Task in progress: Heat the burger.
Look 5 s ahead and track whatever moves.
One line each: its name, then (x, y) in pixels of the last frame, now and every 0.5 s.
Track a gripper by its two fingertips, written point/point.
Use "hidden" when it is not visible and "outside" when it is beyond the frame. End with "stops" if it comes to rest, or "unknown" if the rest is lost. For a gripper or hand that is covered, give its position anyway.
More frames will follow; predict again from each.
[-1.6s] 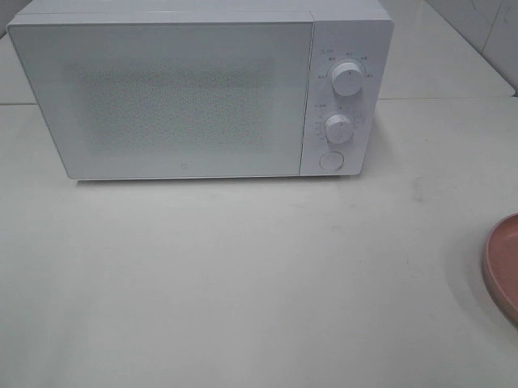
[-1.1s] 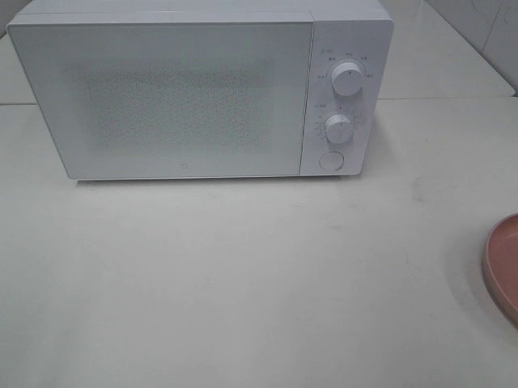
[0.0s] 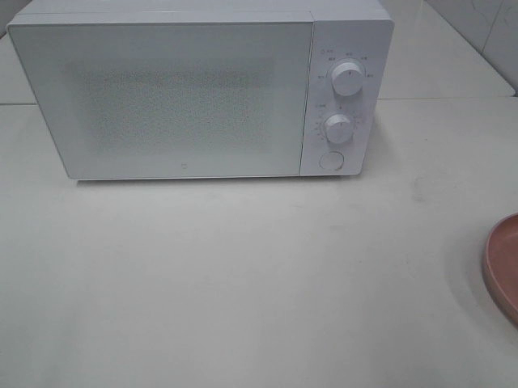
black robot gripper: outside outside outside outside outside (468, 163)/(480, 163) (442, 187)/(452, 187) (417, 194)/(427, 194) (396, 192)/(404, 193) (396, 191)/(403, 195) (395, 190)/(400, 196)

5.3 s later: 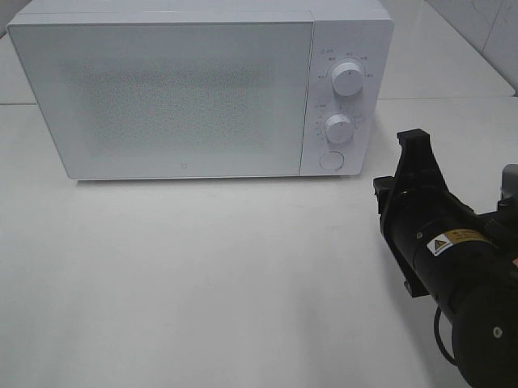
white microwave door: (172, 99) (172, 99) (172, 99) (172, 99) (172, 99) (172, 99) (171, 103) (170, 107) (132, 156) (116, 170) (111, 174)
black robot gripper: (395, 190)/(399, 196) (382, 177)/(384, 183) (355, 187)/(357, 193) (342, 171)/(345, 178) (337, 162)/(338, 168) (333, 158)/(334, 165) stops

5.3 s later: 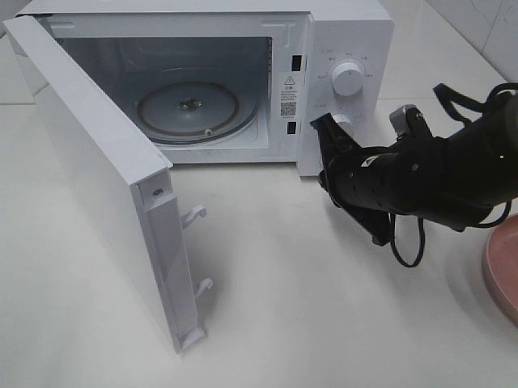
pink plate: (506, 267) (506, 267) (506, 267) (506, 267) (506, 267) (506, 267) (506, 267) (506, 267) (506, 267) (507, 275) (511, 281)
black robot gripper: (331, 163)/(334, 169) (331, 209)/(354, 211) (368, 236)/(410, 233) (449, 243)/(508, 234) (502, 243)/(516, 238) (482, 257)/(516, 251) (465, 282)/(516, 276) (455, 295)/(516, 288) (453, 297)/(515, 291) (477, 296)/(501, 288) (494, 295)/(506, 288)

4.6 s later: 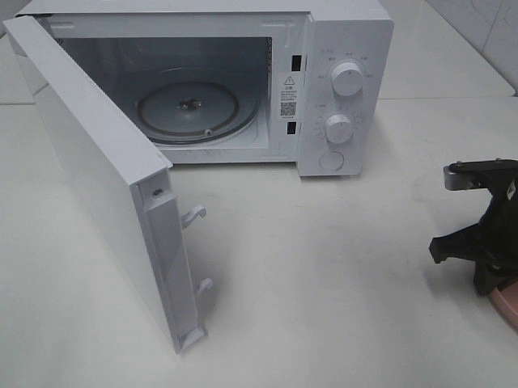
pink plate: (507, 276) (512, 282) (516, 287) hidden hidden (516, 255) (507, 252) (491, 245) (468, 232) (433, 223) (393, 214)
burger: hidden hidden hidden hidden hidden hidden hidden (499, 201) (469, 190) (421, 183) (370, 170)
black robot gripper: (482, 295)/(497, 288) (496, 295)/(509, 288) (508, 293)/(516, 286) (514, 289)/(516, 282) (516, 297)/(516, 290) (516, 296)/(516, 286) (516, 281)/(516, 270) (516, 259)/(516, 246) (511, 232)/(512, 217) (480, 214)/(483, 198) (436, 198)/(439, 181)

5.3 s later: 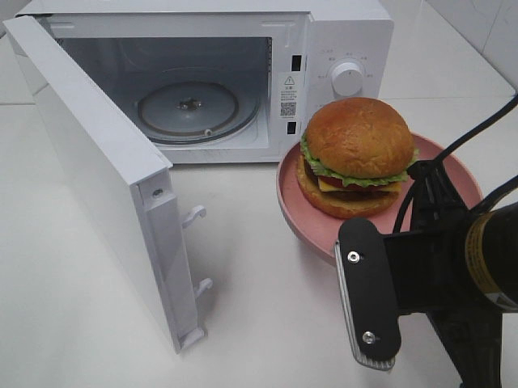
pink plate: (379, 203) (346, 183) (324, 191) (307, 181) (285, 172) (260, 163) (234, 154) (218, 146) (204, 138) (190, 130) (186, 118)
burger: (356, 158) (319, 141) (299, 156) (282, 149) (261, 142) (238, 134) (214, 127) (197, 119) (182, 111) (166, 104) (168, 91)
black robot gripper: (421, 181)/(423, 165) (394, 160)/(394, 145) (387, 163)/(386, 148) (367, 149)/(365, 134) (341, 138)/(338, 123) (310, 128)/(308, 114) (280, 119)/(278, 105) (260, 112)/(257, 98) (241, 106)/(239, 92) (223, 99)/(221, 86) (216, 90)/(214, 78)

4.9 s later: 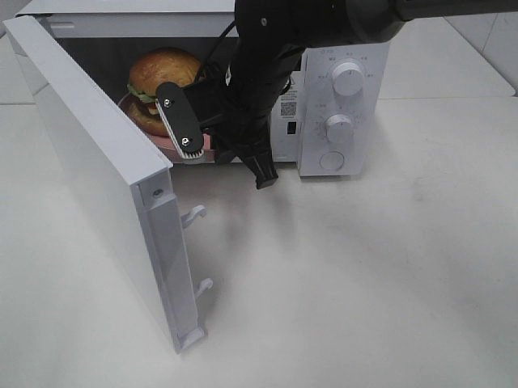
pink plate: (186, 120) (187, 108) (184, 107) (186, 107) (191, 104) stops
burger: (168, 93) (168, 82) (166, 80) (169, 81) (174, 80) stops
black robot gripper: (217, 92)/(215, 79) (212, 83)/(210, 71) (206, 84)/(205, 72) (207, 85)/(206, 73) (210, 85)/(209, 73) (213, 96)/(209, 65) (214, 113)/(210, 55) (209, 146)/(213, 53) (225, 153)/(236, 48) (241, 159)/(259, 43) (253, 164)/(278, 39)

